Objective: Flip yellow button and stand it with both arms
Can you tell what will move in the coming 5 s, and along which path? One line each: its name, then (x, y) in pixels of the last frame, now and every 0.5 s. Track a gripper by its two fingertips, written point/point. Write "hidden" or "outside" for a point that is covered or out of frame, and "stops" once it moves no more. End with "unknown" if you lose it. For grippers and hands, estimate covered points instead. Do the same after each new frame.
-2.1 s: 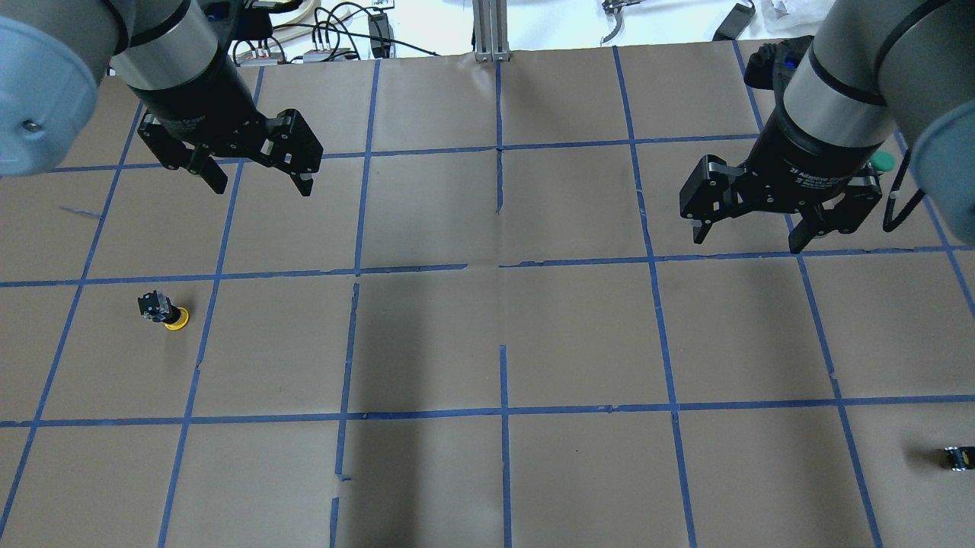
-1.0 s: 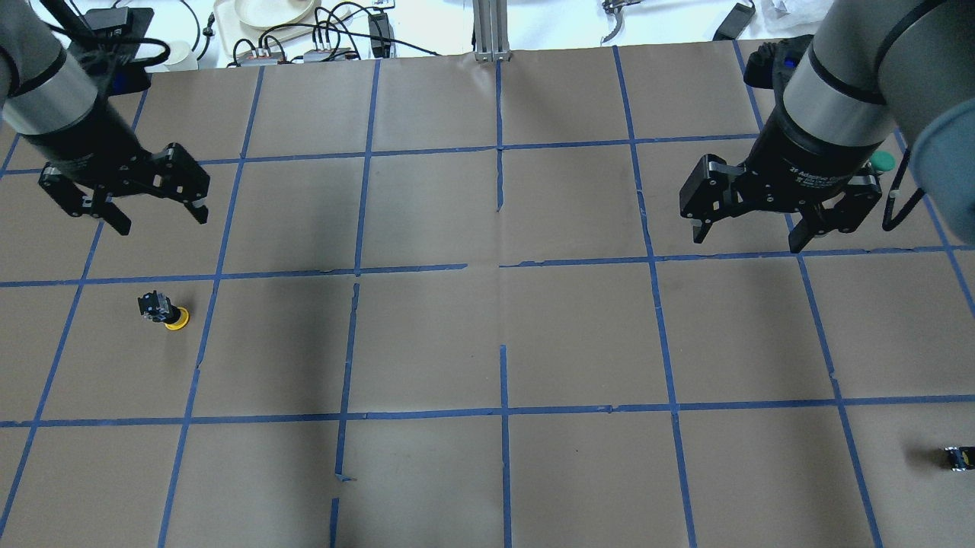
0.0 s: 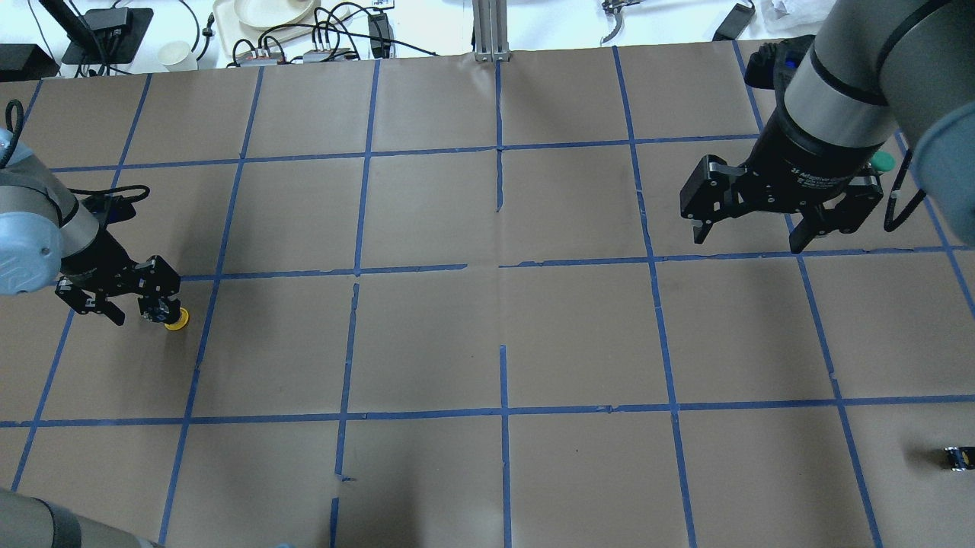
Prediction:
yellow push button: (163, 312) (239, 294) (316, 276) (393, 255) (482, 195) (506, 152) (524, 144) (538, 148) stops
robot's left gripper: (123, 319)/(175, 307) (142, 319)/(172, 312) (212, 298)/(229, 291) (382, 264)/(393, 248) (483, 209)/(483, 184) (506, 163)/(497, 135) (519, 161)/(510, 133) (535, 168)/(526, 139) stops
robot's right gripper: (700, 236)/(787, 246) (699, 237)/(787, 246) (699, 237)/(786, 246) (699, 234)/(786, 243) (695, 231)/(781, 242) (682, 178)/(760, 216) (679, 95)/(736, 165) (635, 66)/(679, 147) (586, 75)/(626, 152) (569, 78)/(607, 155) (560, 85)/(593, 159)

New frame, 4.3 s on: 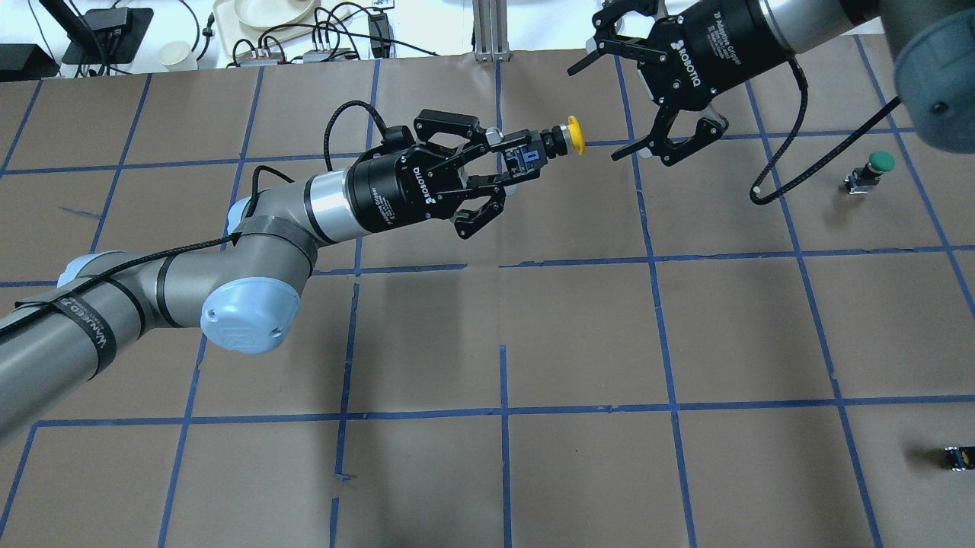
yellow push button: (542, 148) (543, 148) (543, 148) (544, 148) (544, 142) (576, 124) (670, 129) (772, 174) (855, 217) (902, 246) (916, 261)
robot's left gripper: (540, 167)/(532, 138) (541, 168)/(533, 139) (542, 169)/(534, 140) (542, 167)/(534, 139) (542, 172)/(531, 132) (537, 182)/(521, 104) (512, 173)/(531, 96) (424, 170)/(474, 115) (305, 224)/(377, 193) (256, 214)/(334, 198) (242, 210)/(321, 199)
robot's right gripper: (573, 76)/(612, 153) (563, 79)/(598, 155) (559, 91)/(592, 165) (551, 107)/(579, 170) (551, 124)/(566, 159) (569, 112)/(583, 146) (674, 104)/(692, 133) (761, 161)/(787, 166) (840, 201)/(859, 190) (895, 243)/(907, 226) (904, 258)/(912, 239)

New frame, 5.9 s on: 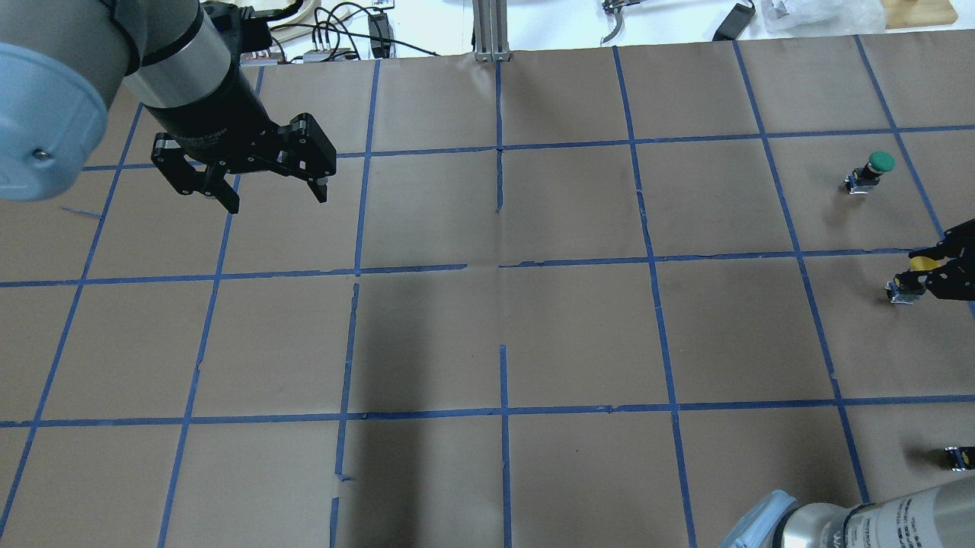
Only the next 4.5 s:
robot's right gripper: (902, 277)/(909, 259) (899, 277)/(907, 258) (902, 282)/(916, 251) (929, 272)/(959, 236) (904, 232)/(960, 215) (762, 199)/(846, 204) (684, 221)/(773, 237) (693, 223)/(783, 238) (700, 228)/(791, 239) (700, 229)/(790, 240)

